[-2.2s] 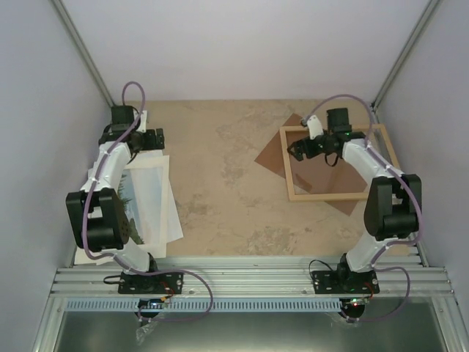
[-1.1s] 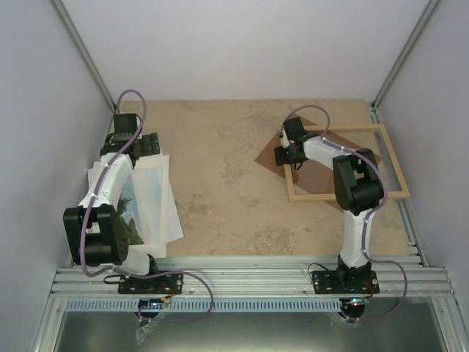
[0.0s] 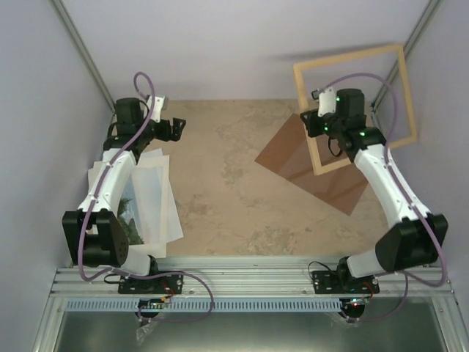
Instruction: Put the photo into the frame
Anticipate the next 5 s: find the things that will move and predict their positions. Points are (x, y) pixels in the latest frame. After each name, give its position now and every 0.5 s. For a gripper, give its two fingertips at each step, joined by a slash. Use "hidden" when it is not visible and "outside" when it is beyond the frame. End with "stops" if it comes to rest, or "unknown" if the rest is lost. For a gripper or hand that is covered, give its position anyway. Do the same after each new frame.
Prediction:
wooden picture frame: (358, 106) (337, 75) (314, 75) (294, 67) (279, 69) (275, 64) (264, 69) (241, 89) (209, 138) (212, 149) (214, 157)
cream mat border: (125, 208) (125, 208) (125, 208) (125, 208) (125, 208) (125, 208) (125, 208) (125, 208) (116, 212) (112, 211) (113, 214)
robot's left gripper: (161, 116)/(185, 122) (182, 70)/(205, 85) (218, 67)/(224, 77) (239, 85)/(235, 87) (240, 91)/(237, 92) (238, 95)/(236, 96) (233, 92)/(235, 93) (241, 116)/(245, 118) (224, 153)/(229, 154) (241, 165)/(246, 165) (249, 167)/(266, 167)
robot's right gripper: (302, 115)/(308, 113) (294, 117)/(299, 111) (273, 149)/(277, 142) (255, 148)/(258, 141) (242, 151)/(246, 144) (240, 153)/(247, 138) (256, 166)/(273, 136) (274, 164)/(295, 139) (284, 163)/(307, 142) (297, 165)/(321, 154) (298, 167)/(319, 161)

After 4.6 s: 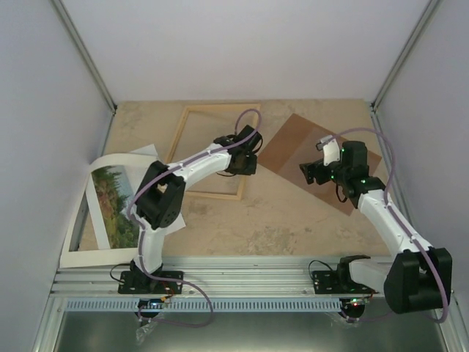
wooden picture frame: (213, 151) (215, 159) (215, 159) (215, 160) (220, 163) (221, 164) (221, 164) (223, 165) (232, 171) stops
robot's left gripper: (244, 169)/(248, 169) (240, 155)/(258, 154) (170, 140)/(186, 136) (171, 155)/(186, 151) (176, 170)/(188, 167) (177, 175)/(189, 172) stops
robot's right gripper: (301, 166)/(324, 156) (296, 165)/(316, 159) (284, 165)/(299, 163) (287, 171)/(301, 169) (291, 150)/(306, 147) (260, 129)/(275, 125) (255, 132)/(269, 129) (255, 135)/(268, 133) (260, 133)/(262, 133) (257, 128)/(270, 127) (255, 131)/(268, 130)

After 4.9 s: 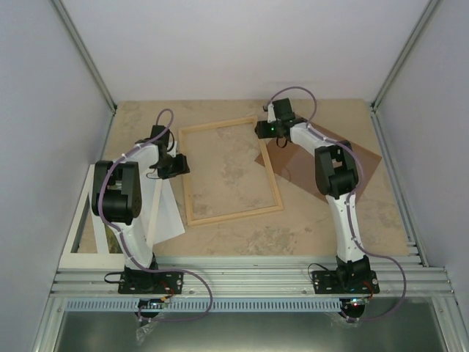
wooden picture frame: (229, 170) (229, 170) (229, 170) (223, 172) (217, 173) (211, 174) stops
robot's left gripper: (176, 175)/(189, 171) (178, 149)/(196, 150) (259, 146)/(273, 154) (287, 158)/(302, 166) (278, 166)/(291, 173) (263, 177)/(276, 183) (268, 174)/(281, 176) (277, 176)/(289, 177) (284, 180)/(297, 179) (289, 175)/(304, 172) (297, 177)/(307, 175)
robot's right gripper: (256, 130)/(268, 129) (264, 130)/(281, 124) (328, 163)/(348, 159) (359, 190)/(383, 188) (361, 210)/(383, 210) (349, 198)/(369, 196) (360, 213)/(378, 211) (362, 213)/(377, 211) (362, 210)/(373, 207) (361, 209)/(372, 207) (359, 208)/(369, 205)

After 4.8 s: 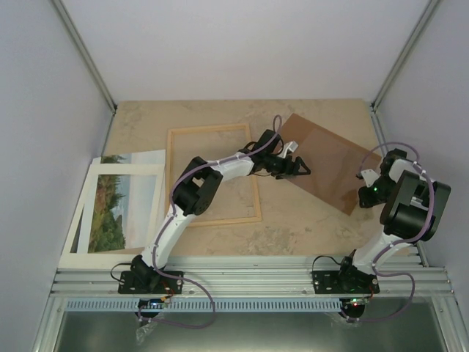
wooden picture frame: (211, 175) (211, 175) (211, 175) (211, 175) (211, 175) (211, 175) (211, 175) (211, 175) (226, 174) (233, 173) (233, 173)
clear plastic sheet: (330, 166) (328, 165) (320, 162) (315, 173) (308, 167) (308, 145) (296, 130) (284, 122) (284, 118) (274, 120) (260, 128)
brown backing board: (320, 163) (320, 163) (320, 163) (320, 163) (320, 163) (320, 163) (320, 163) (320, 163) (331, 162) (337, 161) (337, 161)
robot's left gripper: (296, 176)/(310, 173) (293, 171)/(294, 171) (290, 160)/(290, 160) (266, 158)/(266, 158) (261, 157)/(261, 157) (184, 119)/(201, 125) (160, 157)/(175, 155) (164, 169)/(175, 167) (185, 172)/(194, 172) (175, 126)/(192, 133) (206, 126)/(217, 138)
robot's right gripper: (359, 208)/(369, 205) (354, 205)/(366, 201) (349, 167)/(368, 156) (349, 156)/(364, 133) (345, 155)/(345, 154) (350, 134)/(351, 133) (345, 119)/(345, 118) (332, 121)/(333, 120) (324, 127)/(325, 127) (313, 133)/(313, 133) (302, 137)/(302, 137)

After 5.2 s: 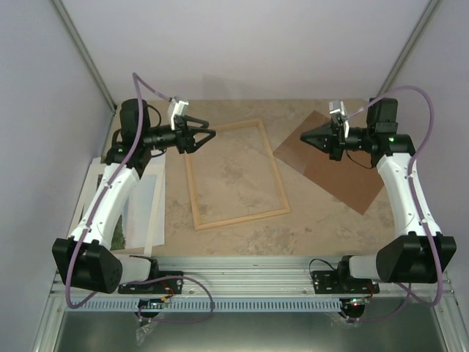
clear plastic sheet: (255, 132) (250, 134) (246, 137) (245, 135) (246, 131) (247, 132) (249, 149) (251, 150) (245, 156) (244, 159) (244, 161)
brown backing board: (337, 161) (337, 161) (337, 161) (337, 161) (337, 161) (337, 161) (338, 161) (339, 158) (341, 157) (342, 153) (342, 150)
robot's left gripper: (209, 125)/(216, 133) (209, 123)/(213, 129) (192, 118)/(202, 129) (206, 125)/(206, 125) (202, 119)/(202, 119) (176, 127)/(187, 125) (172, 165)/(184, 161) (191, 164)/(197, 163) (189, 160)/(193, 160) (184, 169)/(187, 169) (199, 160)/(202, 159)
robot's right gripper: (301, 137)/(301, 136) (297, 136)/(297, 136) (296, 138)/(296, 138) (292, 136)/(291, 128) (288, 134)/(288, 130) (287, 136)/(288, 136) (288, 140)/(288, 140) (288, 144)/(288, 144) (276, 145)/(276, 145) (276, 141)/(276, 141) (279, 140)/(279, 140)

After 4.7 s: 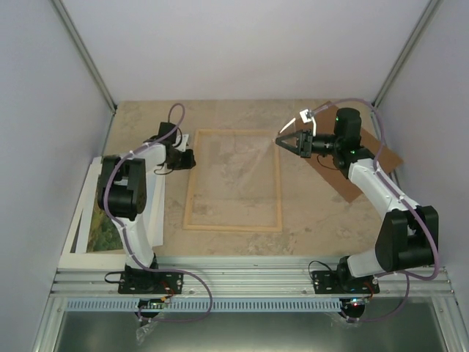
wooden picture frame: (234, 180) (241, 173) (248, 167) stops
robot's left gripper: (192, 165)/(195, 164) (196, 160)/(208, 156) (146, 138)/(167, 131) (149, 155)/(171, 149) (152, 160)/(173, 153) stops
robot's right gripper: (277, 141)/(277, 141) (278, 141)/(278, 141) (258, 146)/(258, 146) (253, 157)/(254, 157) (261, 160)/(261, 160) (265, 159)/(266, 159) (267, 160)/(267, 161) (269, 162)/(269, 162) stops

